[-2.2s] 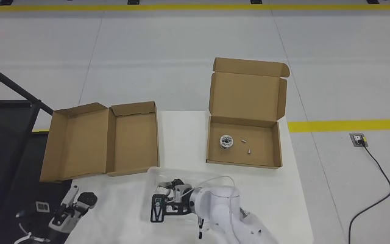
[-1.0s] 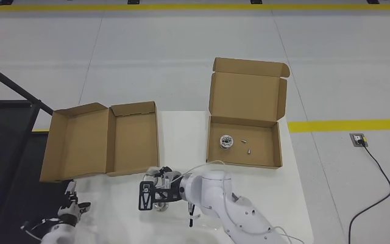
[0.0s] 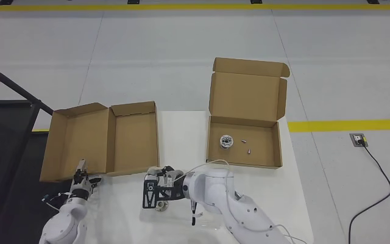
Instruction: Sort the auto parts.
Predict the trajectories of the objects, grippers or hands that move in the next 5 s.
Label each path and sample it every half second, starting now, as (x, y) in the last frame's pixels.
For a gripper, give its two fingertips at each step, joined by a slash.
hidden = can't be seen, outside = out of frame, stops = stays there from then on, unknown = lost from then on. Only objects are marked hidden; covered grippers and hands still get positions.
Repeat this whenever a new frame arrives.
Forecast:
open cardboard box: (102, 142) (106, 138) (110, 134) (113, 134) stops
white ring: (152, 179) (151, 178) (151, 178) (151, 178) hidden hidden hidden hidden hidden (133, 163) (133, 163)
left gripper: (83, 160)/(100, 179) (91, 159)/(104, 175) (99, 157)/(108, 170) (102, 157)/(109, 170) (93, 157)/(104, 173) (69, 160)/(90, 179) (66, 160)/(89, 179) (64, 159)/(88, 178) (63, 159)/(87, 177) stops
right gripper: (149, 171)/(152, 183) (148, 171)/(152, 183) (148, 171)/(151, 182) (147, 170)/(151, 181) (145, 165)/(148, 175) (139, 155)/(144, 165) (139, 155)/(144, 165) (142, 156)/(146, 168) (145, 157)/(149, 170) (146, 166)/(151, 180) (146, 188)/(155, 201)

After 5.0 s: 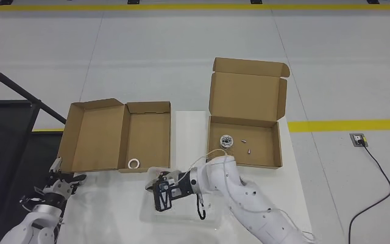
round metal flange: hidden (161, 204) (161, 204) (161, 204) (161, 204) hidden hidden hidden hidden hidden (162, 182)
left gripper: (60, 157)/(85, 176) (58, 158)/(85, 176) (53, 158)/(81, 176) (51, 158)/(80, 176) (50, 158)/(79, 176) (48, 158)/(78, 176) stops
right gripper: (146, 188)/(155, 201) (149, 195)/(152, 209) (151, 189)/(156, 215) (154, 190)/(157, 213) (157, 194)/(159, 212) (159, 196)/(160, 211) (160, 198)/(161, 210) (160, 198)/(161, 209) (160, 194)/(160, 206) (160, 188)/(160, 199) (160, 180)/(160, 190)

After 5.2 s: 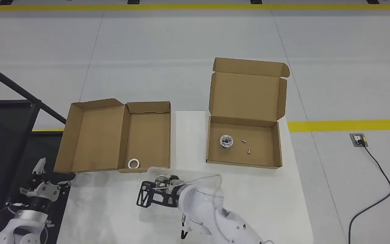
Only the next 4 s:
left gripper: (44, 158)/(75, 176) (43, 160)/(74, 179) (41, 163)/(73, 183) (40, 164)/(72, 186) (38, 165)/(71, 186) (38, 164)/(71, 186) (40, 163)/(72, 185) (41, 163)/(72, 185) (38, 165)/(70, 187)
right gripper: (160, 176)/(160, 187) (158, 166)/(157, 177) (155, 156)/(154, 167) (154, 151)/(153, 162) (157, 152)/(155, 163) (156, 150)/(155, 164) (145, 144)/(151, 166) (136, 139)/(146, 167) (147, 143)/(144, 170)

